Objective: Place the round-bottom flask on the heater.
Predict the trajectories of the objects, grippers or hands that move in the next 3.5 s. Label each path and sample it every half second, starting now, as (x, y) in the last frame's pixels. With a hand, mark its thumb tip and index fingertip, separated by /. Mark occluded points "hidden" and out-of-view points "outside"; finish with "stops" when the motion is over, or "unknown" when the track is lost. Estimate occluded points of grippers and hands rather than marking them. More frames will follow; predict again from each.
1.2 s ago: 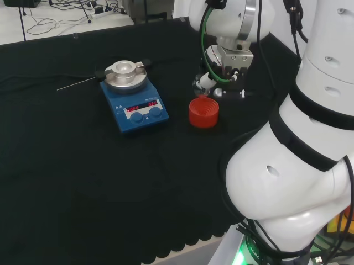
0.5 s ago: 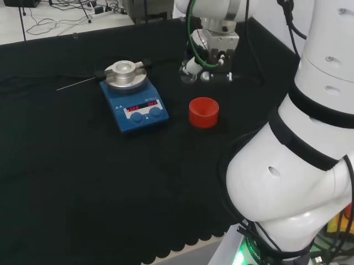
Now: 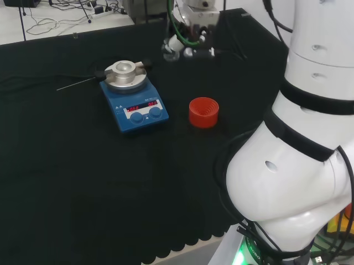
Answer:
clear glass round-bottom flask: (171, 51) (148, 44) (134, 51) (127, 55) (125, 58) (124, 61) stops
robot hand: (168, 46)/(173, 39) (145, 39)/(150, 32) (131, 45)/(136, 39) (124, 49)/(129, 43) (122, 52)/(127, 46) (123, 54)/(127, 47) (121, 54)/(125, 47) (120, 53)/(124, 44)

